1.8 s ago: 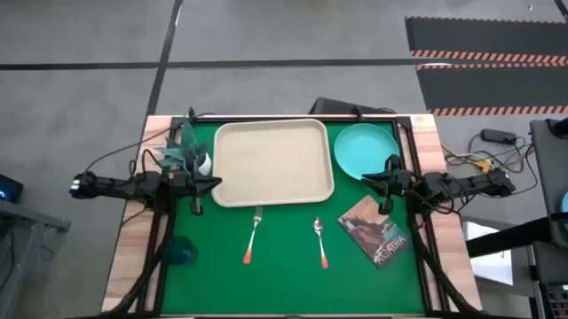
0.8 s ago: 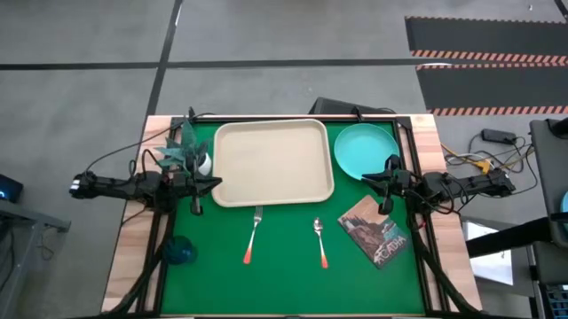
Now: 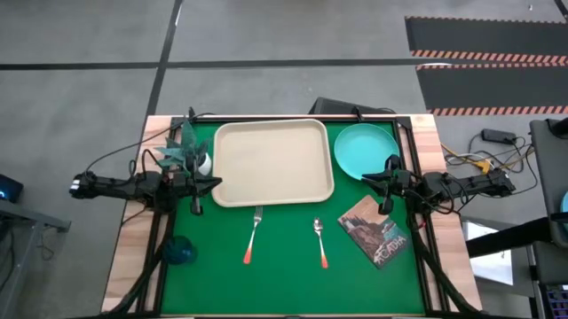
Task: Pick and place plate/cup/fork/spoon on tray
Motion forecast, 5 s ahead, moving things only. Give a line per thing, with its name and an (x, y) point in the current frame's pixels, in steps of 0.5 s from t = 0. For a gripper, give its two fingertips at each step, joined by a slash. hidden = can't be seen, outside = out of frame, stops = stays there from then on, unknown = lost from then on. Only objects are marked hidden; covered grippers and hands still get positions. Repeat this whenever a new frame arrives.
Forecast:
robot's left gripper: (223, 180)/(223, 181) (223, 180)/(223, 181) (223, 180)/(223, 180) (219, 177)/(219, 177) (217, 174)/(217, 175) (219, 173)/(219, 173) (234, 168)/(234, 168) (263, 174)/(263, 174) (266, 186)/(266, 186) (263, 204)/(263, 204) (264, 234)/(264, 234)
robot's right gripper: (362, 179)/(362, 177) (362, 180)/(362, 178) (362, 180)/(362, 178) (362, 180)/(362, 178) (362, 180)/(362, 178) (369, 172)/(370, 170) (382, 165)/(383, 163) (389, 160)/(390, 158) stops

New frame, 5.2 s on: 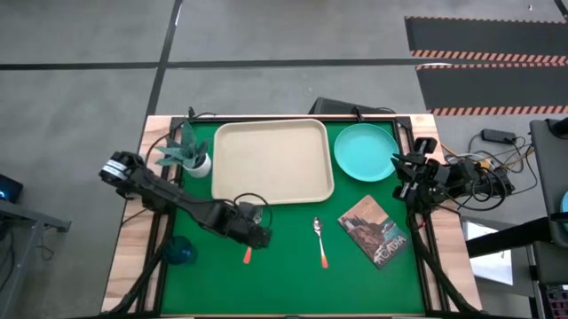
fork with orange handle: (253, 235) (253, 235) (253, 235) (253, 235) (253, 235) (253, 235) (253, 237) (251, 222) (247, 196) (244, 171) (238, 170)
robot's left gripper: (258, 238)/(258, 238) (253, 238)/(253, 238) (251, 236)/(257, 239) (252, 236)/(259, 239) (253, 232)/(260, 235) (254, 232)/(257, 233) (256, 234)/(257, 234) (262, 221)/(262, 221) (254, 184)/(255, 184) (247, 162)/(248, 162) (244, 164)/(244, 164)

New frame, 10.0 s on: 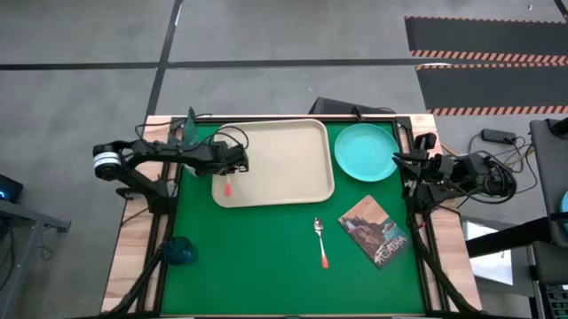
robot's left gripper: (231, 165)/(231, 165) (231, 165)/(231, 165) (230, 166)/(232, 165) (231, 166)/(236, 165) (235, 164)/(240, 164) (265, 169)/(268, 172) (275, 151)/(277, 156) (273, 155)/(276, 160) (271, 160)/(274, 165) (271, 162)/(273, 167) (260, 135)/(264, 139)

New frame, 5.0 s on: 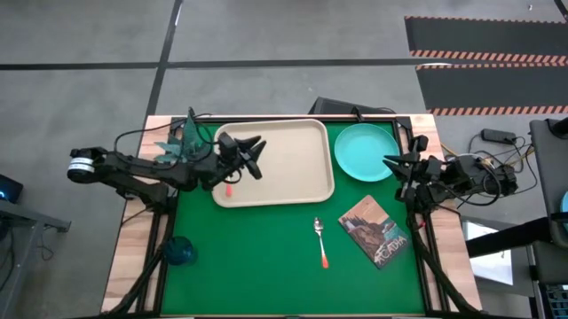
robot's left gripper: (260, 135)/(264, 139) (259, 141)/(263, 145) (262, 144)/(265, 147) (274, 158)/(277, 162) (282, 171)/(285, 175) (283, 187)/(285, 193) (281, 203)/(282, 209) (279, 206)/(280, 213) (272, 205)/(273, 211) (258, 215)/(259, 221) (231, 235)/(234, 238)

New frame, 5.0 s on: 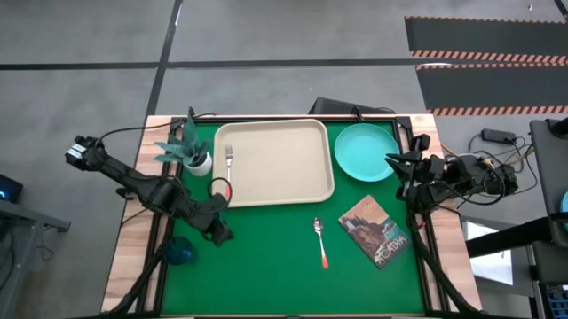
robot's left gripper: (231, 235)/(234, 238) (230, 262)/(233, 264) (193, 264)/(199, 266) (193, 265)/(199, 266) (191, 261)/(197, 263) (192, 259)/(198, 261) (184, 259)/(194, 263) (182, 253)/(193, 258) (184, 254)/(194, 259) (186, 255)/(196, 260) (189, 259)/(190, 259)

